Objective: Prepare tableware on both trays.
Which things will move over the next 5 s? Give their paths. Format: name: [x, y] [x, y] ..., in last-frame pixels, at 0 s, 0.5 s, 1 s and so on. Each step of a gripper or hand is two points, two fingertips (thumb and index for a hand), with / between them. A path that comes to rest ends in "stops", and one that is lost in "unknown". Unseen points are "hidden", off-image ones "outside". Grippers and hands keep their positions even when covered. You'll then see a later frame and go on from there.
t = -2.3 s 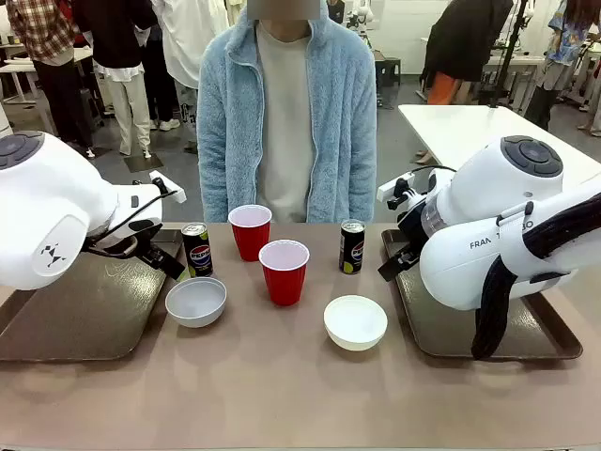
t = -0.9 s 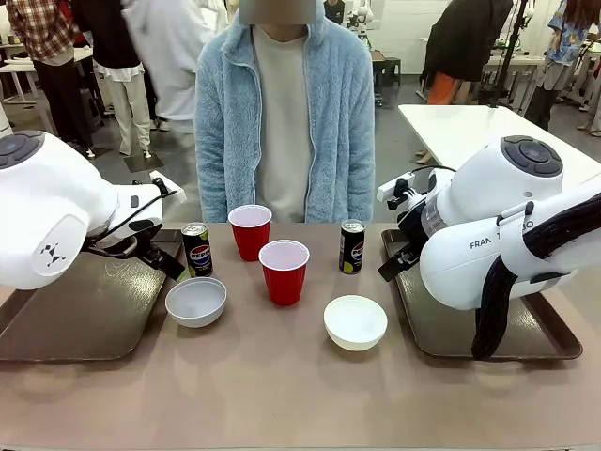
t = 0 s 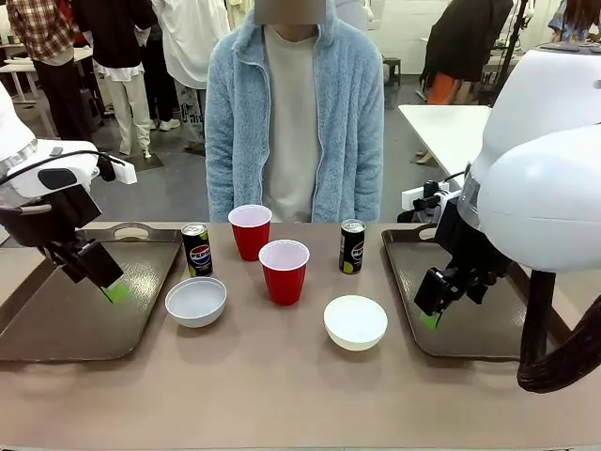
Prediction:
red plastic cup: [285, 272] [285, 272] [285, 272] [285, 272] [285, 272] [285, 272] [285, 272] [285, 272] [281, 225] [281, 147] [375, 162]
human hand on the right: outside outside outside outside outside [343, 223]/[350, 231] [321, 211]/[331, 227] [292, 236]/[310, 260] [278, 222]/[293, 247] [286, 148]/[282, 172] [365, 156]/[383, 169]
robot's left gripper: [119, 299]/[86, 280] [119, 279]/[93, 275] [60, 257]/[53, 286] outside outside outside outside outside [6, 243]/outside [126, 247]/[78, 245] [178, 277]/[136, 275]
robot's right gripper: [472, 300]/[428, 321] [464, 292]/[423, 297] [549, 310]/[528, 273] outside outside outside stops

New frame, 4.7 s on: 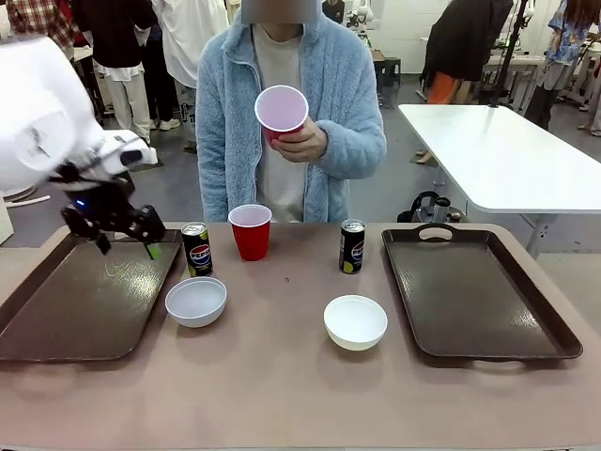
red plastic cup: [282, 115] [438, 194] [474, 230] [482, 237] stops
black Pepsi can: [197, 250] [197, 250] [197, 250] [197, 250] [197, 250] [197, 250] [197, 250] [197, 250] [196, 242] [186, 235] [145, 233]
pale grey bowl: [196, 302] [196, 302] [196, 302] [196, 302] [196, 302] [196, 302] [199, 301] [166, 266] [128, 260] [88, 265] [42, 311]
human hand on the left: outside outside outside outside outside outside [224, 224]/[215, 231] [204, 210]/[183, 213] [207, 221]/[182, 227] [202, 230]/[173, 238] [159, 230]/[131, 233]
human hand on the right: [293, 115]/[279, 138] [413, 184]/[453, 190] [446, 223]/[482, 220] outside outside outside outside outside outside outside outside
robot's left gripper: [154, 256]/[109, 252] [181, 282]/[139, 279] [181, 276]/[139, 274] [189, 287]/[149, 283] [186, 296]/[163, 294] [175, 302]/[172, 301] [176, 299]/[174, 299] [142, 272]/[140, 272] [73, 256]/[71, 257] [63, 267]/[61, 267] outside

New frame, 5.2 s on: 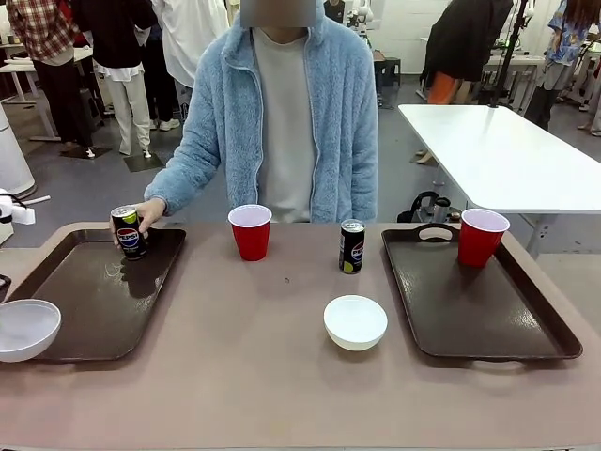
black Pepsi can: [351, 246] [351, 246] [351, 246] [351, 246] [351, 246] [351, 246] [351, 246] [351, 246] [351, 246] [329, 202] [294, 138]
pale grey bowl: [23, 330] [36, 323] [58, 307] [71, 306] [84, 306] [89, 305] stops
human hand on the left: [142, 230]/[115, 231] [134, 209]/[108, 222] outside outside outside outside outside outside outside outside outside
human hand on the right: outside outside outside outside outside [348, 223]/[358, 230] [343, 216]/[364, 229] [337, 225]/[365, 235] [336, 239]/[360, 242] [319, 195]/[331, 202] [297, 130]/[286, 141]
robot's left gripper: outside outside [32, 307]/[30, 307] [69, 309]/[57, 308] [82, 301]/[44, 300] [59, 296]/[23, 291] [55, 287]/[16, 283] [56, 289]/[18, 285] [29, 260]/[17, 272] outside outside
robot's right gripper: outside outside outside outside outside outside outside outside outside [523, 288]/[476, 258] [445, 294]/[393, 285]

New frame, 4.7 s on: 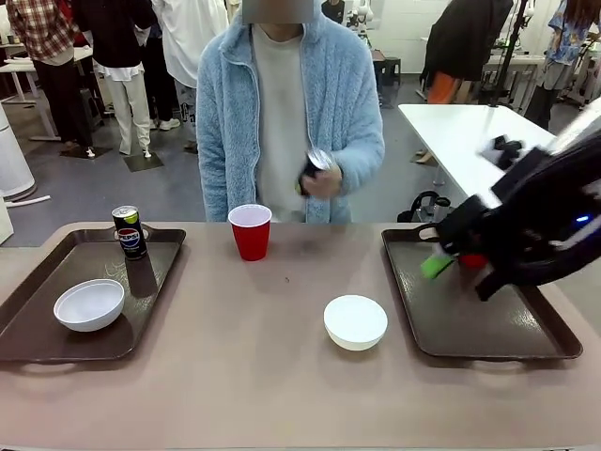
black Pepsi can: [314, 173] [281, 114] [299, 151] [413, 226] [453, 248] [469, 255] [483, 261] stops
human hand on the right: [307, 165]/[312, 175] [291, 107]/[268, 118] [299, 136]/[295, 142] [399, 218]/[428, 217] [399, 232]/[427, 232] [368, 227]/[386, 230] [344, 223]/[354, 228] outside outside outside outside
robot's right gripper: [480, 295]/[429, 273] [434, 283]/[385, 283] [428, 284]/[385, 286] [483, 280]/[442, 282] [584, 301]/[548, 299] [560, 316]/[527, 316] [544, 321]/[516, 322] [530, 311]/[506, 318] [490, 251]/[446, 254] [441, 246]/[396, 250] [432, 248]/[387, 252]

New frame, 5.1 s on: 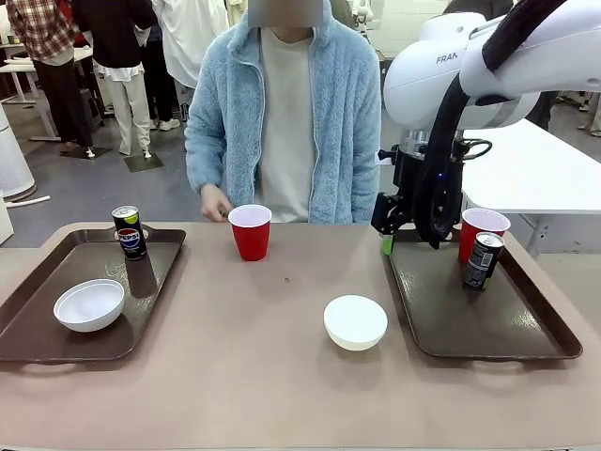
red plastic cup: [251, 232] [251, 232] [243, 229] [194, 224] [129, 245] [129, 251] [129, 256] stops
white bowl: [355, 322] [355, 322] [355, 322] [355, 322] [355, 321] [356, 314] [357, 307] [400, 317] [432, 310] [445, 295] [454, 300]
human hand on the left: [233, 212]/[224, 220] [246, 223]/[226, 247] [255, 225]/[230, 238] [212, 221]/[179, 233] [161, 242]/[124, 244] [193, 232]/[169, 234] [225, 222]/[214, 225] outside outside outside outside
robot's right gripper: [433, 247]/[388, 252] [391, 271]/[348, 277] [382, 302]/[340, 309] [388, 307]/[349, 315] [376, 317]/[367, 319] [375, 315]/[368, 317] [380, 302]/[378, 303] [435, 330]/[434, 331] [457, 307]/[455, 307] [477, 309]/[475, 308] [499, 329]/[497, 328]

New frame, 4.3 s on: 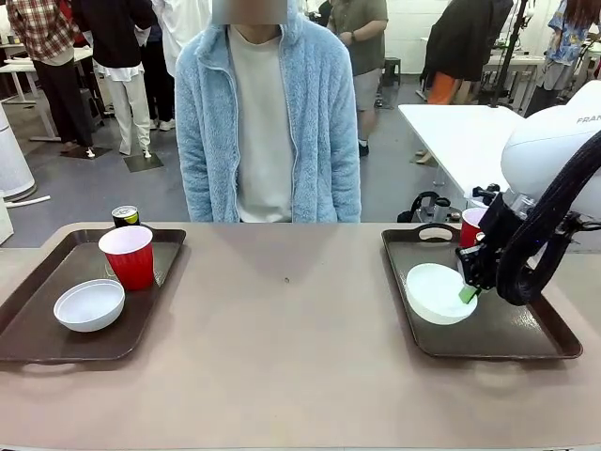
white bowl: [441, 293] [450, 298] [459, 303] [466, 307] stops
robot's right gripper: [466, 301]/[464, 300] [495, 326]/[493, 326] [496, 326]/[494, 325] [494, 314]/[492, 313] [498, 315]/[485, 312] [506, 310]/[477, 305] [542, 303]/[486, 296] [556, 307]/[491, 298] [554, 309]/[490, 300] [551, 306]/[488, 297] [588, 265]/[561, 243]

